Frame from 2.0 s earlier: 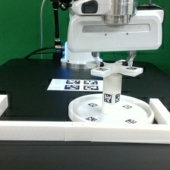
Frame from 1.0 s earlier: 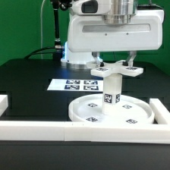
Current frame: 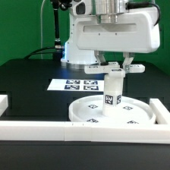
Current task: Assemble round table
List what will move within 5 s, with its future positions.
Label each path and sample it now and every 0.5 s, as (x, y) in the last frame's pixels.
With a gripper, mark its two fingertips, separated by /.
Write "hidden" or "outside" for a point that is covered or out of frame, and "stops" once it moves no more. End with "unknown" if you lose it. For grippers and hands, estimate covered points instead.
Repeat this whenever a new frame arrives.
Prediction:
gripper: (106, 71)/(123, 72) (110, 70)/(118, 73) (114, 70)/(114, 74) (116, 69)/(114, 74) (118, 55)/(119, 58) (114, 59)/(129, 62) (110, 60)/(136, 60) (109, 61)/(139, 59) (109, 62)/(136, 58) (111, 67)/(127, 61) (112, 68)/(121, 62)

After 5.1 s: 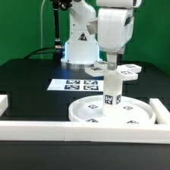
gripper: (113, 68)/(119, 62) (113, 73)/(118, 66) (111, 75)/(117, 67) (111, 73)/(116, 68) (104, 73)/(118, 69) (101, 72)/(120, 71) (101, 72)/(121, 72) (103, 71)/(120, 73) (107, 71)/(121, 74) (111, 71)/(117, 74) (116, 72)/(111, 74)

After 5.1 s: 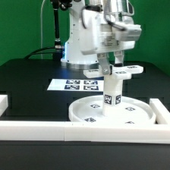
gripper: (118, 72)/(110, 74) (122, 72)/(107, 75) (121, 61)/(106, 63) (119, 60)/(114, 62) (115, 61)/(126, 61) (108, 63)/(132, 61) (108, 61)/(138, 59) (105, 62)/(135, 59) (110, 66)/(132, 62) (108, 68)/(126, 64) (106, 73)/(124, 68)

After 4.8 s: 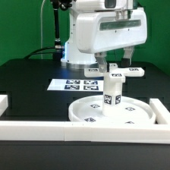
gripper: (107, 71)/(125, 66) (105, 74)/(123, 69) (108, 73)/(120, 70) (106, 73)/(122, 70) (103, 73)/(123, 71) (104, 72)/(123, 73) (106, 72)/(121, 73) (110, 71)/(117, 73) (115, 71)/(113, 74) (118, 70)/(111, 74) (120, 58)/(116, 61)

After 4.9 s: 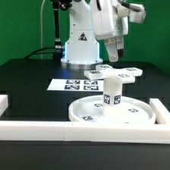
gripper: (120, 58)/(115, 61) (116, 60)/(124, 62) (112, 60)/(135, 61) (107, 62)/(137, 61) (112, 63)/(141, 61) (114, 64)/(134, 61) (117, 65)/(127, 60) (115, 69)/(122, 64) (112, 73)/(119, 67) (110, 76)/(118, 69) (110, 76)/(117, 70)

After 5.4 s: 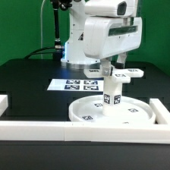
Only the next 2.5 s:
gripper: (110, 75)/(118, 71) (104, 74)/(120, 72) (103, 73)/(123, 73) (104, 73)/(123, 74) (106, 72)/(122, 74) (104, 65)/(126, 69)

